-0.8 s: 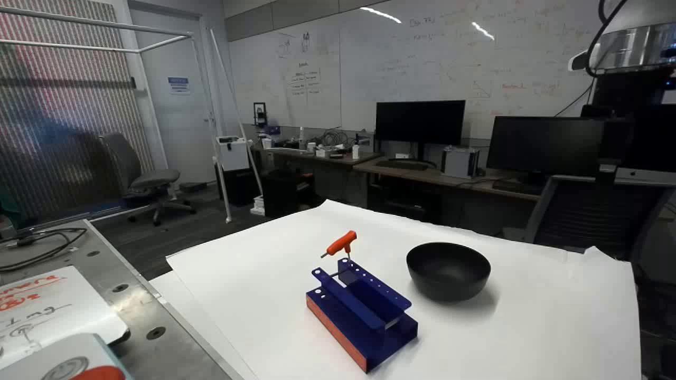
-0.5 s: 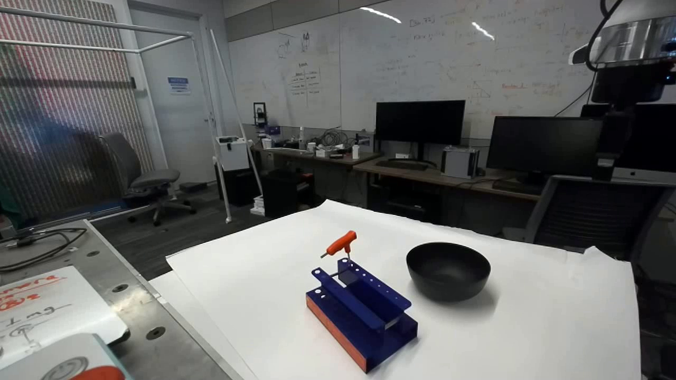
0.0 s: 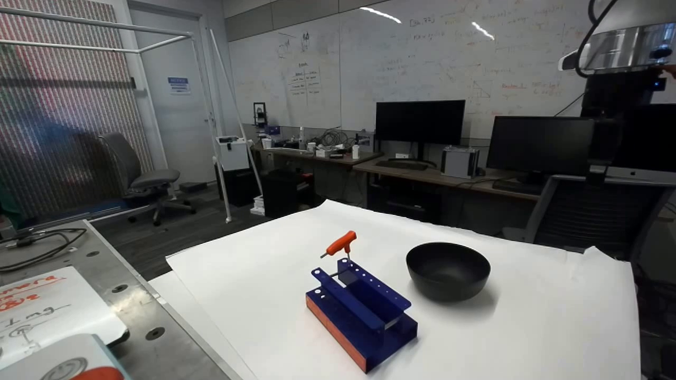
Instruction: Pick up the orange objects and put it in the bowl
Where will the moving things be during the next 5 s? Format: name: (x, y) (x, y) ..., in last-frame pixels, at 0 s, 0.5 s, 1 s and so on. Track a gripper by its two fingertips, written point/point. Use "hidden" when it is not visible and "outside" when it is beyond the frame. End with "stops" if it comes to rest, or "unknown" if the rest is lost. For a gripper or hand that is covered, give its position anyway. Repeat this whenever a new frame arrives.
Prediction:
gripper: (596, 173)/(593, 187) (493, 189)/(489, 211) (422, 198)/(415, 220) (387, 211)/(381, 237) (359, 223)/(353, 252) (348, 227)/(343, 254) (357, 238)/(357, 248) (359, 240)/(360, 247) (354, 227)/(358, 250) (348, 228)/(354, 256) (347, 242)/(350, 254)

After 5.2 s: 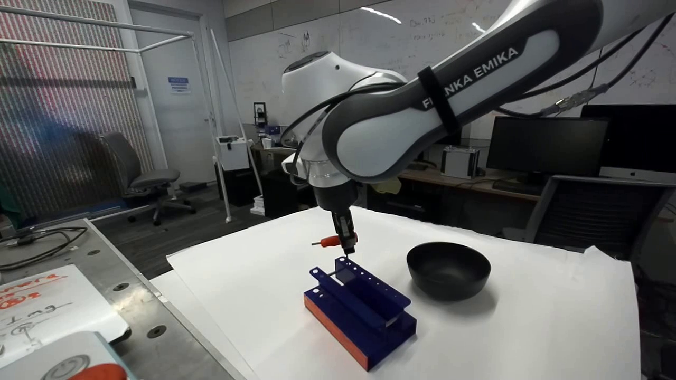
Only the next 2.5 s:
orange T-handle hex key: (339, 246) (342, 233) (358, 179) (418, 197) (445, 231) (427, 259)
gripper: (347, 245)/(349, 252) (349, 234)/(351, 241) (368, 180)/(369, 186) (428, 196)/(427, 203) (453, 229)/(451, 236) (453, 246)/(447, 262)

